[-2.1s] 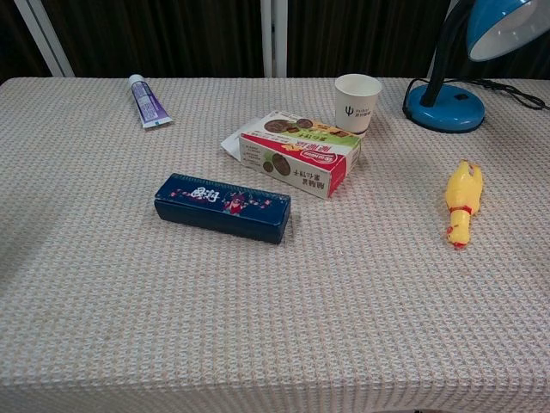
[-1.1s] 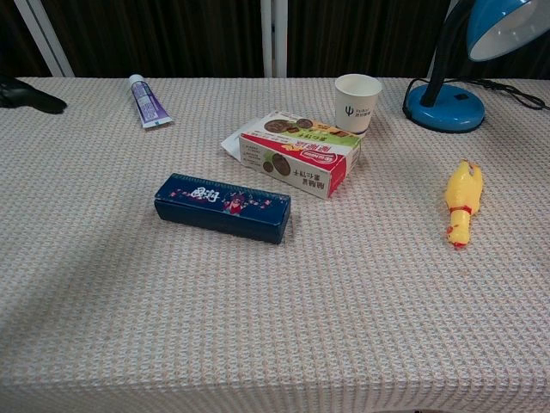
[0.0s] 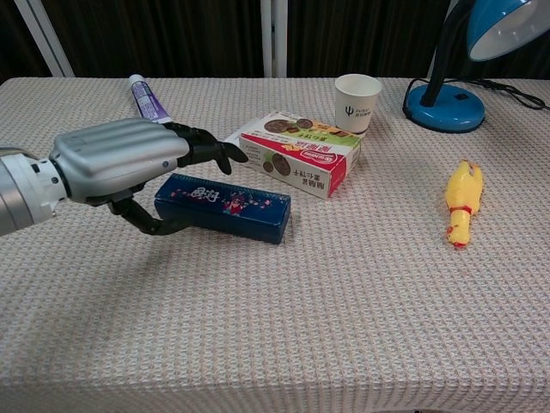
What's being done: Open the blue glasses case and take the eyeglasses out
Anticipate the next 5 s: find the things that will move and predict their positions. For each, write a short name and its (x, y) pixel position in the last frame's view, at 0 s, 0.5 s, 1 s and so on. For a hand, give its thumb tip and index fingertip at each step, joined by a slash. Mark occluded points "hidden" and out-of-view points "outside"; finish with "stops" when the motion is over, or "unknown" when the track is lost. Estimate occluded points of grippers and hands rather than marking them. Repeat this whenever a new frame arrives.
blue glasses case: (223, 208) (223, 208) (223, 209) (223, 209) (223, 209) (225, 209) (205, 214) (179, 210) (173, 211) (176, 219) (176, 221)
wire-rimmed eyeglasses: hidden hidden hidden hidden hidden hidden (192, 245) hidden hidden (182, 232) (182, 232)
five-fingered robot hand: (191, 220)/(229, 173) (204, 218)/(234, 182) (210, 216)/(235, 185) (213, 214)/(236, 186) (214, 211)/(237, 187) (217, 202)/(238, 186) (218, 186)/(235, 177) (206, 173)/(208, 164) (184, 171)/(192, 144) (161, 173)/(191, 121) (95, 230)/(141, 186)

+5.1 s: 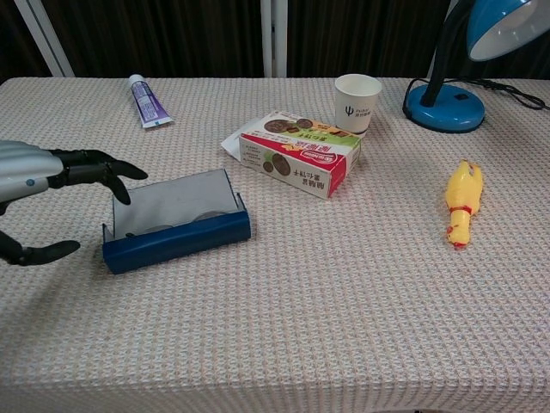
blue glasses case: (176, 221) (175, 226) (170, 247) (170, 252) (170, 252) (152, 251) (129, 254) (112, 271) (95, 285) (87, 292) (86, 294)
wire-rimmed eyeglasses: (182, 232) (183, 235) (185, 245) (187, 247) (187, 247) (175, 245) (160, 242) (143, 246) (119, 253) (104, 258) (101, 260)
five-fingered robot hand: (79, 244)/(128, 203) (79, 277)/(118, 249) (124, 295)/(162, 271) (212, 252)/(246, 232) (234, 247)/(262, 227) (212, 218)/(230, 211) (179, 201)/(190, 206) (151, 195)/(152, 207) (120, 196)/(111, 212) (99, 197)/(92, 212) (105, 210)/(129, 198)

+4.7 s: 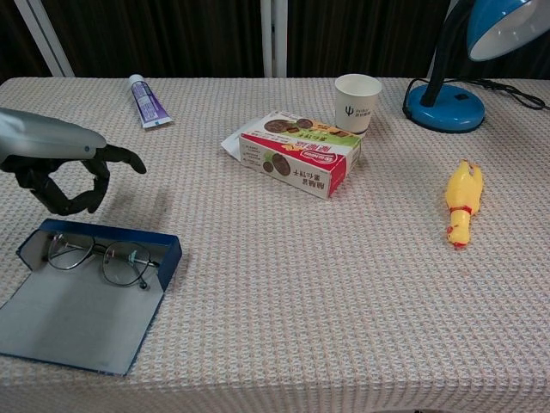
blue glasses case: (86, 294) (86, 294) (86, 294) (86, 294) (86, 294) (86, 289) (104, 254) (128, 216) (137, 205) (142, 193) (146, 186)
wire-rimmed eyeglasses: (101, 260) (101, 260) (101, 260) (101, 260) (101, 260) (101, 254) (116, 223) (128, 207) (120, 227) (126, 215) (130, 207)
five-fingered robot hand: (95, 196)/(91, 211) (112, 219)/(155, 190) (93, 250)/(131, 224) (104, 249)/(130, 228) (105, 248)/(123, 231) (107, 240)/(120, 225) (121, 209)/(133, 195) (138, 175)/(148, 161) (145, 166)/(154, 147) (149, 157)/(162, 116) (144, 156)/(161, 108)

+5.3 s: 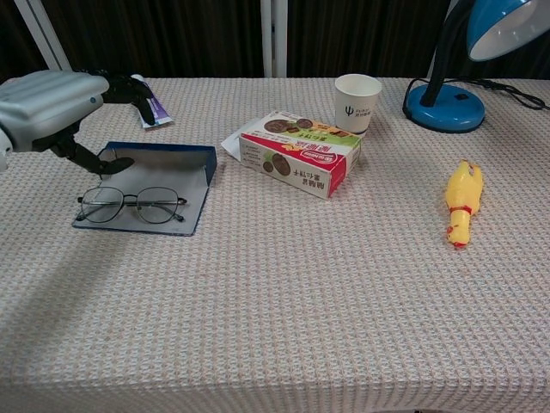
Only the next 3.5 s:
wire-rimmed eyeglasses: (132, 206) (132, 206) (132, 206) (128, 214) (124, 224) (113, 249) (106, 278) (116, 271)
five-fingered robot hand: (133, 161)/(152, 124) (108, 204)/(128, 169) (117, 215)/(134, 185) (126, 220)/(130, 204) (126, 223)/(119, 218) (114, 245)/(106, 240) (97, 270)/(108, 235) (88, 255)/(136, 161)

